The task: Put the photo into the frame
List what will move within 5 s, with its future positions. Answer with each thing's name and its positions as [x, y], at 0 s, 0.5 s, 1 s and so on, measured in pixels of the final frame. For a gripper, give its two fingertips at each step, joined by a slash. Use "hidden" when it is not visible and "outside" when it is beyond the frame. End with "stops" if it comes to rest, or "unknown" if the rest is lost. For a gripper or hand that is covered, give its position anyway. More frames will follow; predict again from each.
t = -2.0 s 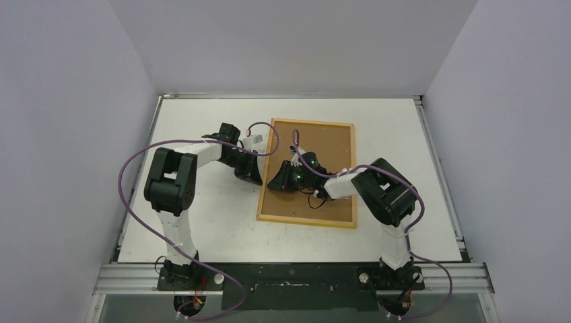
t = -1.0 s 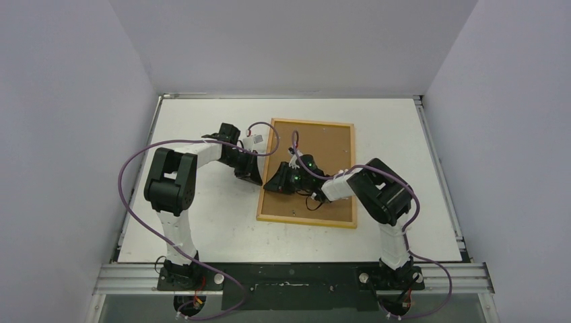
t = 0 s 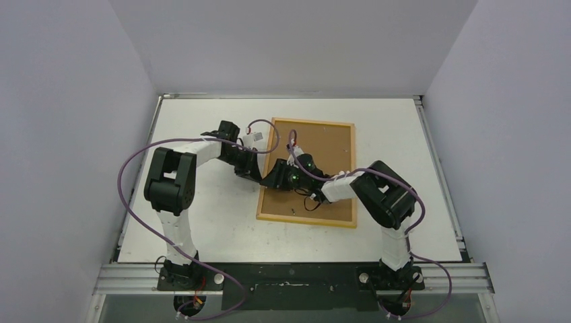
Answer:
robot's left gripper: [262, 181]/[263, 181] [238, 159]/[242, 158] [221, 157]/[225, 155] [256, 173]/[260, 172] [262, 173]/[265, 172] [264, 173]/[266, 173] [264, 173]/[266, 173] [264, 173]/[266, 173] [264, 173]/[265, 173] [264, 173]/[265, 172] [256, 166]/[261, 163]
robot's right gripper: [261, 182]/[268, 183] [255, 149]/[273, 149] [260, 166]/[279, 163] [266, 183]/[285, 188] [257, 181]/[272, 189] [254, 182]/[269, 191] [253, 179]/[269, 188] [253, 179]/[269, 188] [251, 178]/[267, 186] [249, 176]/[266, 184] [249, 162]/[269, 165]

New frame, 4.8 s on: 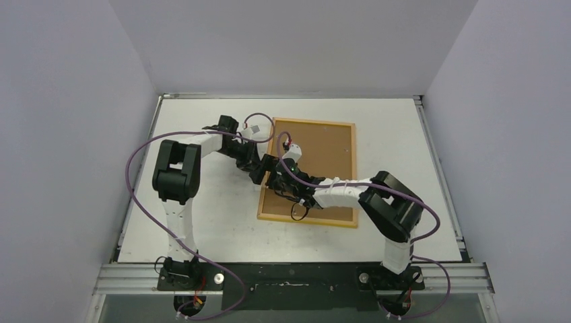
wooden picture frame: [310, 171] [310, 171] [310, 171] [310, 171] [308, 178] [305, 186] [298, 195] stops
robot's left gripper: [264, 173]/[265, 172] [218, 140]/[223, 136] [211, 149]/[216, 144] [211, 152]/[217, 147] [212, 153]/[217, 149] [216, 156]/[220, 152] [223, 155]/[228, 152] [235, 164]/[238, 163] [236, 167]/[238, 166] [236, 167]/[238, 166] [232, 161]/[237, 160]
robot's right gripper: [251, 173]/[270, 178] [242, 147]/[264, 147] [254, 149]/[273, 147] [260, 150]/[275, 148] [265, 149]/[270, 149] [261, 172]/[265, 170] [245, 209]/[255, 197] [249, 176]/[260, 171] [241, 182]/[250, 175] stops

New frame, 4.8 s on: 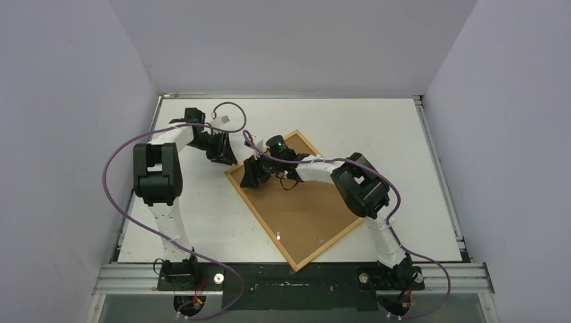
robot's right gripper: [241, 185]/[247, 178] [240, 185]/[246, 179] [238, 187]/[244, 180] [239, 189]/[244, 183] [240, 193]/[245, 186] [240, 195]/[246, 191] [240, 195]/[246, 191] [237, 195]/[244, 191] [236, 194]/[243, 190] [244, 179]/[254, 175] [305, 150]/[324, 152]

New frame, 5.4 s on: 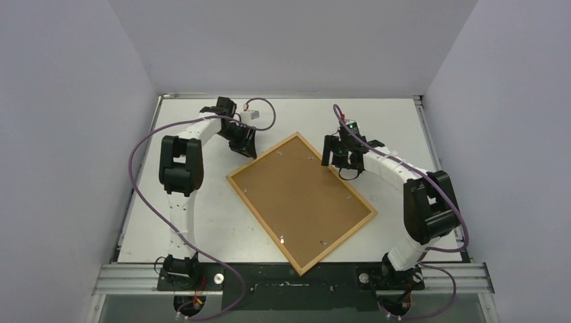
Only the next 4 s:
wooden picture frame: [301, 198] [301, 198] [301, 198] [300, 198] [287, 179] [275, 149] [293, 152] stops
robot's left gripper: [251, 156]/[257, 157] [257, 152]/[261, 154] [260, 154]/[264, 158] [263, 155]/[265, 157] [249, 153]/[251, 153] [223, 167]/[227, 165] [227, 158]/[235, 158] [230, 148]/[236, 149] [232, 154]/[235, 154]
robot's right gripper: [323, 163]/[344, 165] [328, 161]/[349, 165] [326, 161]/[347, 165] [325, 162]/[346, 165] [324, 160]/[345, 164] [322, 157]/[344, 162] [292, 156]/[314, 158] [258, 180]/[277, 177] [255, 199]/[271, 195]

